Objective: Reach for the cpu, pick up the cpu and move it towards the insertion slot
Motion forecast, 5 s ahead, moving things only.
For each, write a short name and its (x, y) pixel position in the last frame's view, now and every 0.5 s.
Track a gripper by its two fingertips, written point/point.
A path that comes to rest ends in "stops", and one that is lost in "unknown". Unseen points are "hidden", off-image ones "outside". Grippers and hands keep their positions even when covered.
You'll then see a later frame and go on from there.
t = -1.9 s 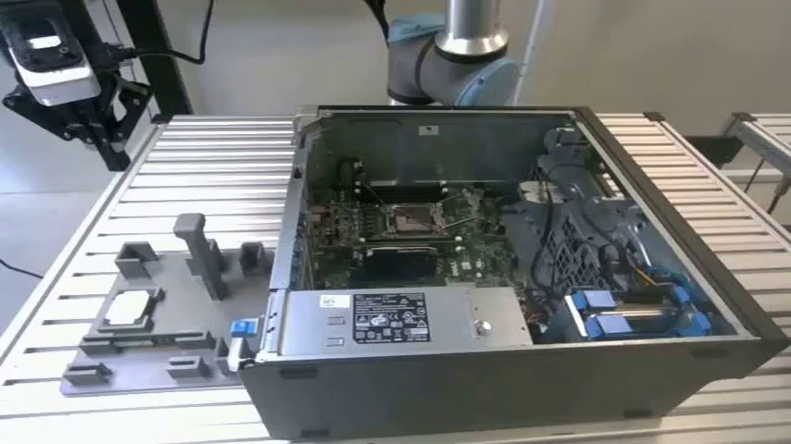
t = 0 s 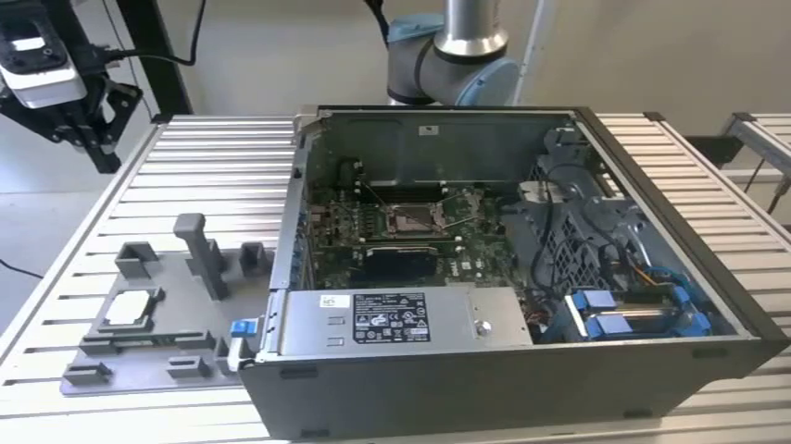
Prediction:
gripper: (107, 161)/(107, 161) (101, 163)/(101, 163) (98, 166)/(98, 166) (95, 171)/(95, 171) (92, 176)/(92, 176) (87, 184)/(87, 184) (82, 194)/(82, 194) (75, 196)/(75, 196) (68, 198)/(68, 198) stops

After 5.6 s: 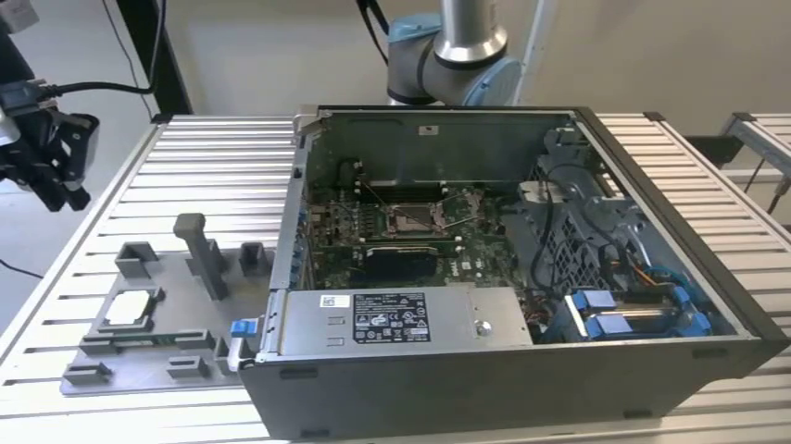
gripper: (108, 189)/(13, 190) (107, 189)/(13, 190) (107, 189)/(13, 191) (107, 190)/(13, 191) (110, 196)/(17, 197) (114, 201)/(22, 203) (117, 207)/(27, 209) (121, 213)/(32, 214) (123, 218)/(36, 220) (124, 224)/(39, 226) (126, 229)/(42, 232)

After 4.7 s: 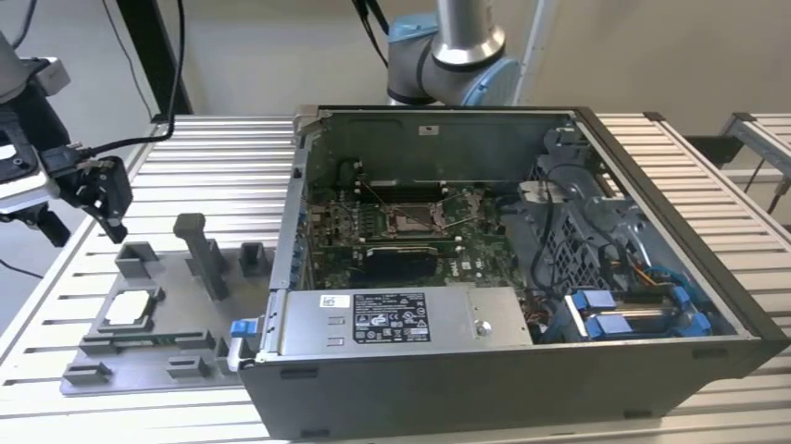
gripper: (125, 226)/(40, 228) (128, 231)/(44, 234) (131, 237)/(48, 239) (133, 242)/(52, 245) (136, 247)/(56, 250) (137, 252)/(58, 255) (139, 257)/(61, 260) (141, 261)/(64, 264) (142, 267)/(66, 270) (144, 272)/(68, 275) (145, 276)/(70, 279)

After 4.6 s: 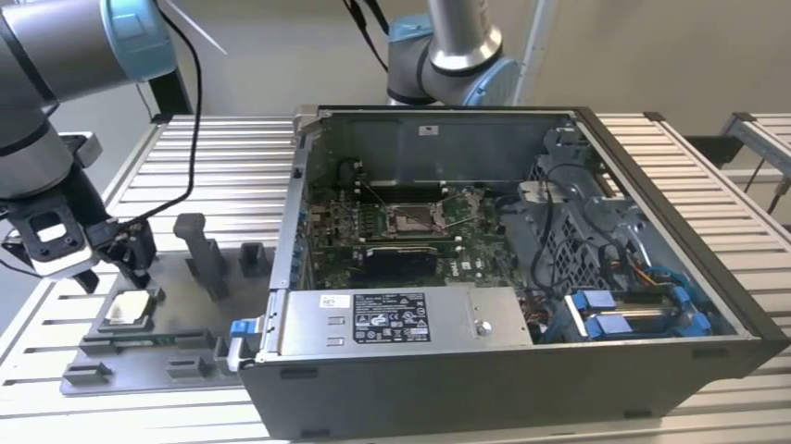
gripper: (145, 273)/(69, 276) (145, 277)/(70, 280) (146, 282)/(72, 285) (148, 285)/(73, 288) (148, 288)/(74, 291) (150, 290)/(76, 294) (151, 293)/(78, 296) (151, 295)/(79, 298) (152, 295)/(79, 299) (152, 295)/(79, 299) (120, 302)/(120, 302)

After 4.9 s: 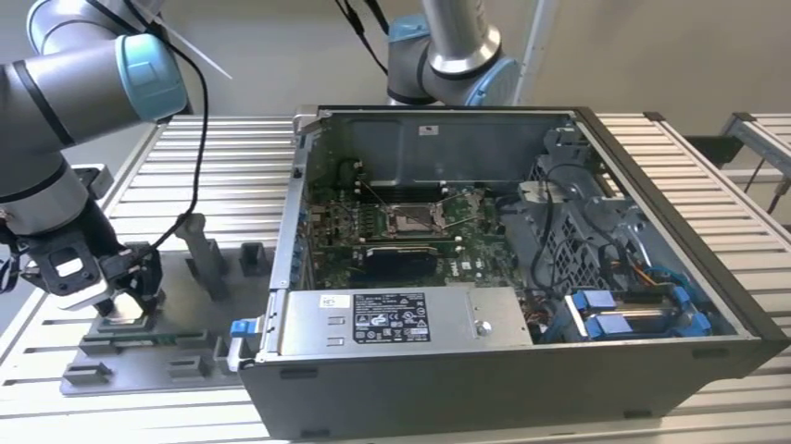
silver square CPU: (127, 307) (125, 305) (124, 303) (122, 302) (118, 298) (113, 293) (109, 288) (106, 285) (104, 282) stops
gripper: (120, 302)/(120, 302) (120, 302)/(120, 302) (120, 302)/(120, 302) (119, 300)/(119, 300) (114, 294)/(114, 294) (110, 288)/(110, 288) (107, 282)/(107, 282) (106, 282)/(106, 282) (105, 280)/(105, 280) (103, 277)/(103, 277) (100, 273)/(100, 273)

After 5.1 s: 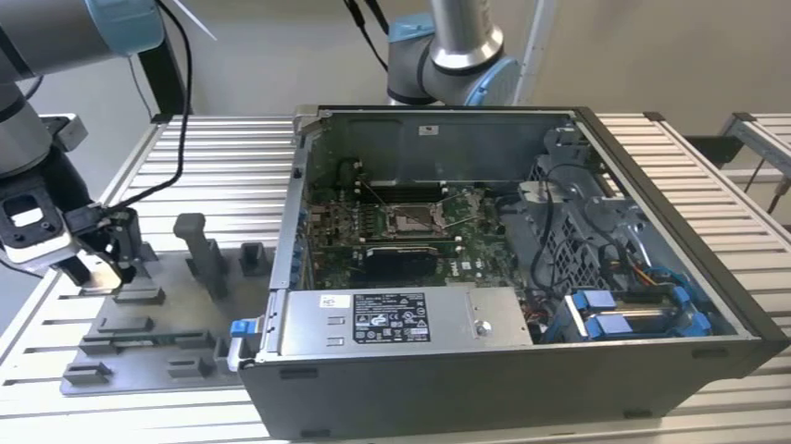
silver square CPU: (100, 277) (96, 272) (92, 268) (89, 263) (85, 259) (81, 254) (77, 249) (73, 244) (69, 238) (65, 232) (60, 227)
gripper: (100, 272)/(100, 272) (97, 268)/(97, 268) (93, 262)/(93, 262) (90, 258)/(90, 258) (87, 253)/(87, 253) (83, 248)/(83, 248) (80, 243)/(80, 243) (77, 238)/(77, 238) (73, 233)/(73, 233) (69, 227)/(69, 227) (66, 222)/(66, 222)

